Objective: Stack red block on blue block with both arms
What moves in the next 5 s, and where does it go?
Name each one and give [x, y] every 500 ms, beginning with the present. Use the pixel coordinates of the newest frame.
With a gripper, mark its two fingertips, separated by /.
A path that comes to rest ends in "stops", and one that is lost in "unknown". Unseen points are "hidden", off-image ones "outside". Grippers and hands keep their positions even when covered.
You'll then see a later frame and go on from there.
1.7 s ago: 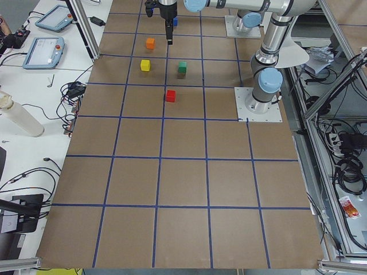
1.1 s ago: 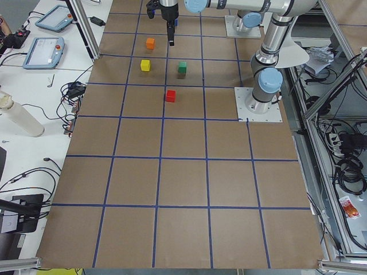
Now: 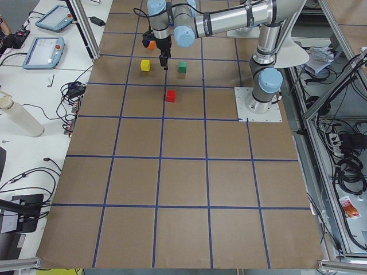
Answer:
red block: [170, 96] [170, 96] [170, 96] [169, 95] [167, 84] [164, 67] [165, 63] [166, 59] [167, 56] stops
robot's left gripper: [167, 69]/[170, 58] [166, 90]/[171, 79] [169, 99]/[173, 88] [169, 100]/[172, 91] [166, 92]/[167, 85] [163, 64]/[164, 58] [169, 52]/[169, 47] [169, 56]/[169, 50] [166, 56]/[167, 47] [161, 49]/[163, 39] [169, 46]/[172, 34]
robot's right gripper: outside outside outside outside outside outside outside outside outside outside [176, 1]/outside

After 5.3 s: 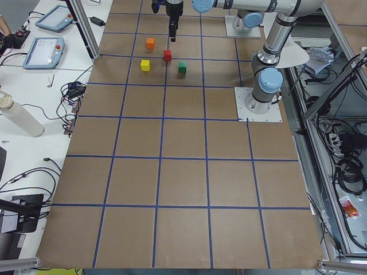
red block: [167, 56] [167, 56] [167, 56] [167, 56] [167, 56] [167, 56] [167, 56] [167, 48] [166, 39] hidden hidden
robot's left gripper: [173, 42]/[176, 31] [170, 42]/[172, 31] [165, 43]/[167, 32] stops
robot's right gripper: [172, 6]/outside [165, 20]/[166, 12] [163, 34]/[164, 26] [164, 45]/[164, 37] [165, 52]/[165, 44] [167, 57]/[167, 48] [168, 59]/[168, 50] [168, 57]/[168, 52] [166, 42]/[166, 37] [168, 15]/[168, 11] [172, 8]/[171, 4]

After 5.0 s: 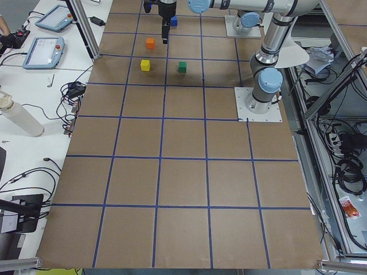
robot's right gripper: [172, 8]/[171, 4] [173, 6]/[172, 2] [173, 12]/[173, 8] [174, 15]/[173, 11] [174, 16]/[173, 12] [174, 16]/[173, 12] [175, 17]/[174, 13] [174, 16]/[173, 10] [172, 8]/[171, 1] outside outside

